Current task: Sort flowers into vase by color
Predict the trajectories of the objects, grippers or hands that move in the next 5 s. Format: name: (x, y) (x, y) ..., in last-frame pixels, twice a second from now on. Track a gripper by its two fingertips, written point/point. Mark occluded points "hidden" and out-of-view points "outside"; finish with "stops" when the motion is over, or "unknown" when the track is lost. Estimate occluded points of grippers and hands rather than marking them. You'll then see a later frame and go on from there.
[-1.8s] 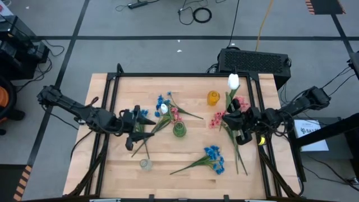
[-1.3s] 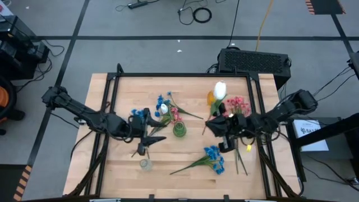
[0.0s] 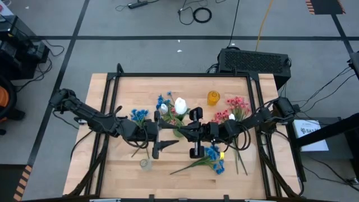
white tulip: (179, 116) (178, 115) (177, 115) (178, 118) (182, 123) (186, 129) (187, 130) (186, 130) (188, 127) (206, 118) (214, 111)
robot's left gripper: (179, 128)/(179, 141) (180, 130)/(180, 137) (180, 134)/(180, 135) (177, 136)/(177, 136) (168, 144)/(168, 144) (165, 145)/(165, 145) (165, 145)/(165, 145) (165, 145)/(165, 145) (165, 140)/(164, 148) (162, 134)/(162, 143) (164, 129)/(164, 138)
robot's right gripper: (178, 128)/(178, 128) (178, 127)/(178, 127) (177, 125)/(177, 125) (175, 126)/(175, 124) (173, 140)/(173, 129) (175, 143)/(174, 132) (175, 140)/(174, 134) (174, 137)/(174, 137) (179, 132)/(179, 132) (198, 125)/(198, 125) (201, 118)/(201, 118)

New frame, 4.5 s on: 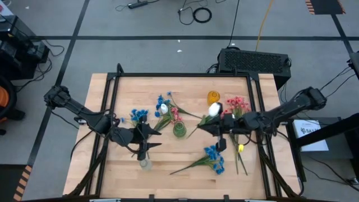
white tulip: (206, 118) (214, 111) (205, 111) (198, 111) (196, 112) (194, 112) (194, 114) (192, 115) stops
robot's right gripper: (198, 125)/(198, 125) (201, 118)/(201, 118) (192, 115)/(192, 115) (191, 114)/(191, 114) (188, 117)/(188, 117) (187, 118)/(187, 118) (186, 117)/(187, 116) (187, 120)/(188, 114) (200, 127)/(202, 118) (223, 139)/(226, 134) (230, 147)/(235, 143)

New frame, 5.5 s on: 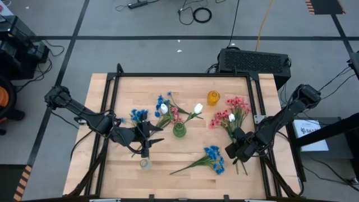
white tulip: (234, 132) (231, 133) (229, 134) (228, 133) (225, 128) (220, 127) (219, 125) (219, 122) (207, 122) (201, 124) (200, 123)
robot's left gripper: (163, 130)/(164, 139) (163, 130)/(164, 139) (163, 130)/(164, 139) (163, 130)/(164, 139) (163, 130)/(164, 139) (164, 128)/(165, 137) (167, 129)/(167, 138) (178, 129)/(179, 138) (183, 128)/(185, 143) (189, 132)/(189, 146) (190, 138)/(189, 145)
robot's right gripper: (230, 148)/(235, 145) (232, 147)/(236, 144) (235, 145)/(235, 144) (235, 142)/(235, 142) (239, 139)/(239, 139) (230, 136)/(230, 136) (229, 136)/(229, 136) (216, 132)/(216, 132) (199, 132)/(199, 132) (194, 133)/(194, 133) (194, 132)/(194, 132)

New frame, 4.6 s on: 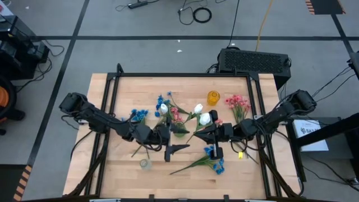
white tulip: (200, 125) (200, 123) (199, 123) (199, 123) (203, 126) (202, 127) (201, 127) (192, 131) (187, 130) (183, 129) (180, 130)
robot's left gripper: (189, 132)/(190, 145) (190, 139)/(189, 144) (190, 139)/(190, 139) (190, 139)/(190, 139) (189, 139)/(189, 139) (189, 139)/(189, 139) (174, 133)/(174, 143) (168, 132)/(169, 142) (168, 129)/(169, 140) stops
robot's right gripper: (194, 133)/(194, 133) (193, 132)/(193, 132) (193, 132)/(193, 132) (193, 135)/(192, 130) (195, 134)/(195, 129) (194, 132)/(194, 132) (194, 132)/(194, 132) (185, 128)/(185, 128) (182, 127)/(182, 127) (181, 126)/(181, 126) (180, 125)/(180, 125)

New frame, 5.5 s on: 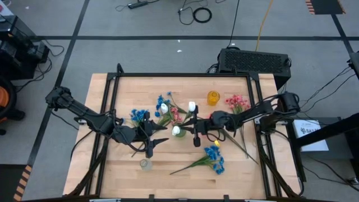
robot's left gripper: (167, 128)/(169, 138) (167, 128)/(168, 138) (167, 128)/(168, 138) (166, 128)/(167, 138) (163, 130)/(165, 140) (160, 137)/(161, 146) (160, 143)/(161, 152) (165, 152)/(166, 161) (172, 158)/(173, 167) (172, 156)/(173, 165) (174, 152)/(175, 161)
robot's right gripper: (177, 127)/(177, 127) (177, 129)/(177, 127) (179, 132)/(179, 124) (192, 139)/(190, 131) (207, 141)/(207, 135) (211, 141)/(212, 135) (211, 141)/(212, 135) (209, 141)/(211, 135) (210, 142)/(211, 136) (214, 140)/(215, 135) (226, 137)/(228, 132)

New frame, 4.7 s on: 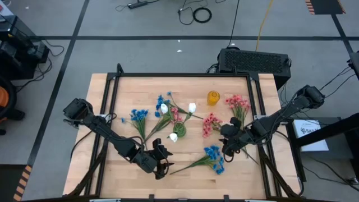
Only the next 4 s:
pink flower bunch: (219, 132) (219, 132) (219, 133) (219, 133) (218, 124) (216, 115) (227, 98) (228, 98) (229, 91)
robot's right gripper: (219, 140)/(221, 134) (228, 138)/(231, 133) (230, 141)/(233, 133) (231, 139)/(231, 138) (224, 136)/(224, 136) (221, 126)/(221, 126) (224, 109)/(224, 109) (225, 108)/(225, 108) (222, 107)/(222, 107)

